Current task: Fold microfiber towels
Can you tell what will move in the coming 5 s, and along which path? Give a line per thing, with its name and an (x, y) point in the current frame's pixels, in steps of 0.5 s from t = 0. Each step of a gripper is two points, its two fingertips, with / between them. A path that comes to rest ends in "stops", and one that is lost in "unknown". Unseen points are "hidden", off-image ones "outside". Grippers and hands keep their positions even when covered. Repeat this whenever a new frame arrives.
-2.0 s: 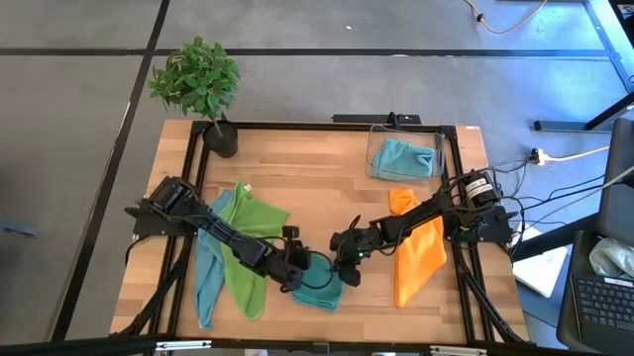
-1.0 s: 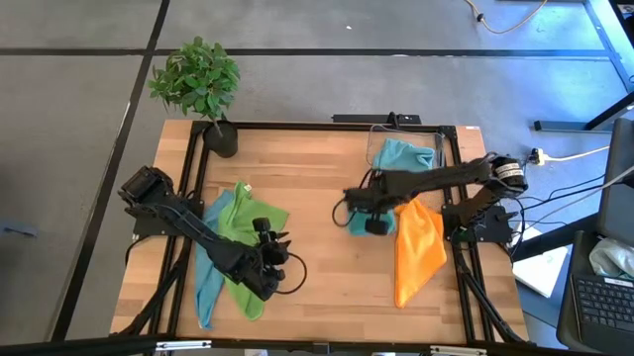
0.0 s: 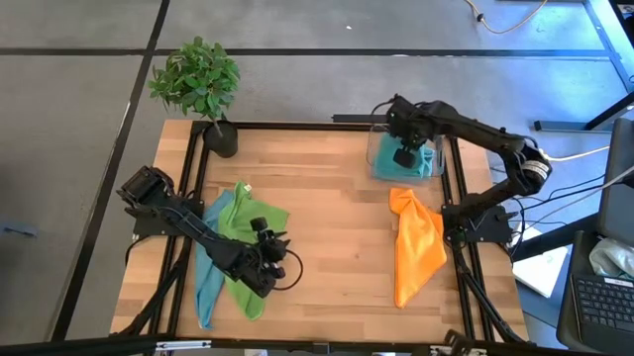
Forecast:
teal towel: (400, 158) (404, 153) (401, 153) (400, 154) (404, 155) (407, 157) (411, 157) stops
green towel: (249, 244) (249, 244) (249, 244) (249, 244) (249, 244) (249, 244) (249, 244) (249, 244) (249, 244) (265, 245) (286, 245)
robot's left gripper: (287, 233)/(289, 240) (295, 234)/(297, 241) (295, 234)/(297, 241) (295, 235)/(297, 241) (294, 234)/(296, 241) (294, 231)/(296, 238) (294, 232)/(296, 239) (294, 232)/(296, 239) (277, 231)/(277, 238) (271, 224)/(271, 230) (307, 237)/(307, 239)
robot's right gripper: (410, 142)/(410, 142) (411, 136)/(412, 136) (420, 128)/(420, 128) (406, 144)/(406, 143) (411, 155)/(412, 155) (422, 147)/(423, 146) (418, 147)/(428, 135) (393, 145)/(403, 135) (349, 207)/(352, 194) (337, 236)/(337, 222) (336, 235)/(336, 221)

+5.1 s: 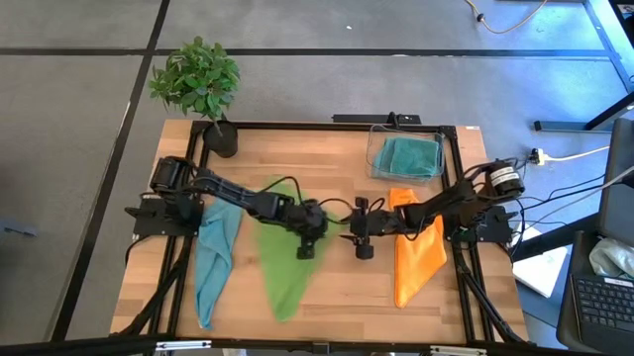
green towel: (290, 245) (300, 243) (308, 240) (309, 239) (309, 239) (309, 239) (309, 239) (309, 239) (311, 237) (317, 233) (316, 239)
robot's left gripper: (322, 237)/(322, 238) (331, 229)/(331, 229) (323, 227)/(323, 229) (319, 231)/(318, 235) (321, 243)/(318, 247) (325, 233)/(322, 237) (325, 236)/(322, 241) (326, 238)/(325, 239) (317, 238)/(317, 238) (286, 246)/(286, 246) (271, 267)/(271, 267)
robot's right gripper: (339, 237)/(339, 223) (356, 232)/(357, 219) (362, 224)/(364, 211) (364, 225)/(366, 214) (355, 234)/(356, 224) (352, 237)/(352, 227) (350, 237)/(350, 227) (350, 234)/(350, 230) (356, 228)/(356, 227) (363, 203)/(363, 202) (357, 192)/(359, 189)

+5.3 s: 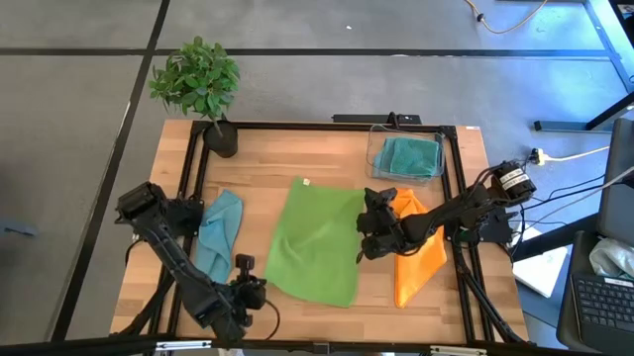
green towel: (316, 242) (315, 244) (317, 244) (317, 248) (317, 253) (317, 254) (317, 254) (318, 254) (319, 255) (321, 251) (320, 240)
robot's left gripper: (266, 281)/(266, 281) (266, 286)/(266, 286) (271, 285)/(271, 285) (278, 300)/(278, 300) (278, 308)/(278, 308) (278, 308)/(278, 308) (279, 307)/(279, 307) (278, 307)/(278, 307) (278, 309)/(278, 309) (280, 302)/(280, 302) (284, 257)/(284, 257)
robot's right gripper: (364, 192)/(365, 188) (382, 208)/(384, 203) (367, 300)/(364, 294) (353, 317)/(345, 304) (369, 304)/(366, 293) (375, 303)/(374, 299) (363, 316)/(360, 302) (365, 308)/(363, 304) (371, 312)/(371, 311) (375, 296)/(375, 296) (365, 242)/(365, 241)

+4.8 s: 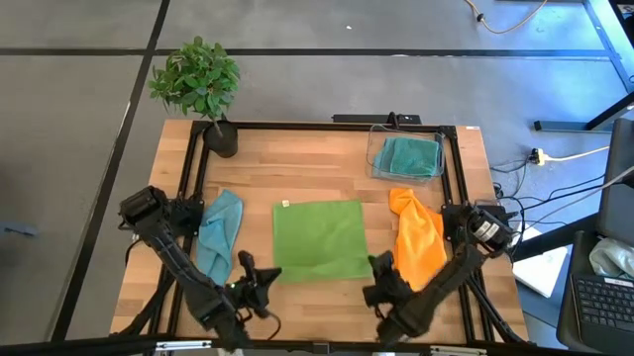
green towel: (320, 241) (319, 237) (320, 235) (321, 233) (319, 231) (319, 230) (317, 228) stops
robot's left gripper: (281, 270)/(281, 270) (283, 244)/(283, 244) (279, 234)/(279, 234) (276, 220)/(276, 220) (277, 216)/(277, 216) (278, 214)/(278, 214) (275, 210)/(275, 210) (271, 211)/(271, 211) (266, 211)/(269, 215) (265, 217)/(268, 221) (276, 246)/(277, 252)
robot's right gripper: (370, 257)/(370, 256) (364, 228)/(363, 228) (351, 222)/(351, 222) (357, 214)/(357, 213) (356, 212)/(356, 212) (358, 208)/(358, 208) (354, 202)/(354, 202) (350, 202)/(350, 201) (356, 200)/(356, 192) (361, 205)/(361, 199) (349, 252)/(346, 246)

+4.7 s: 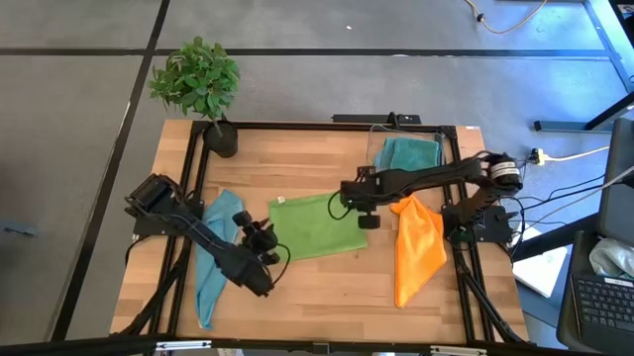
green towel: (316, 225) (316, 225) (315, 227) (316, 234) (316, 234) (314, 234) stops
robot's left gripper: (269, 219)/(272, 224) (278, 255)/(278, 261) (281, 253)/(281, 257) (309, 282)/(309, 285) (293, 256)/(293, 258) (289, 260)/(289, 262) (293, 266)/(293, 269) (303, 274)/(303, 276) (295, 268)/(295, 271) (270, 263)/(270, 265) (264, 271)/(264, 273)
robot's right gripper: (359, 203)/(359, 197) (349, 268)/(346, 261) (349, 282)/(346, 276) (359, 296)/(355, 290) (357, 267)/(357, 261) (343, 239)/(344, 233) (336, 222)/(337, 217) (328, 213)/(328, 207) (332, 270)/(329, 260) (313, 295)/(308, 281) (311, 290)/(307, 282)

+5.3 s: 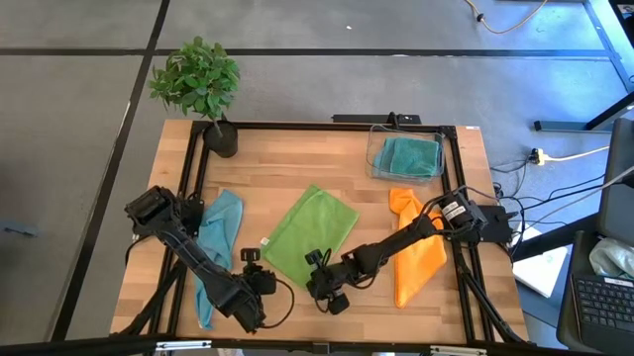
green towel: (310, 236) (313, 238) (315, 240) (317, 242) (317, 242) (317, 242) (318, 244) (321, 250) (323, 259) (325, 253) (326, 244)
robot's left gripper: (266, 273)/(266, 276) (269, 279)/(269, 282) (281, 275)/(278, 284) (279, 269)/(274, 280) (282, 265)/(277, 274) (283, 262)/(278, 269) (281, 271)/(280, 273) (290, 282)/(290, 282) (292, 307)/(292, 307) (303, 267)/(303, 267) (301, 234)/(301, 234)
robot's right gripper: (309, 286)/(308, 284) (321, 291)/(321, 291) (327, 295)/(327, 294) (329, 296)/(329, 295) (330, 296)/(329, 295) (330, 297)/(330, 296) (331, 297)/(331, 296) (343, 299)/(343, 299) (356, 311)/(356, 310) (359, 264)/(359, 264) (353, 232)/(352, 231)

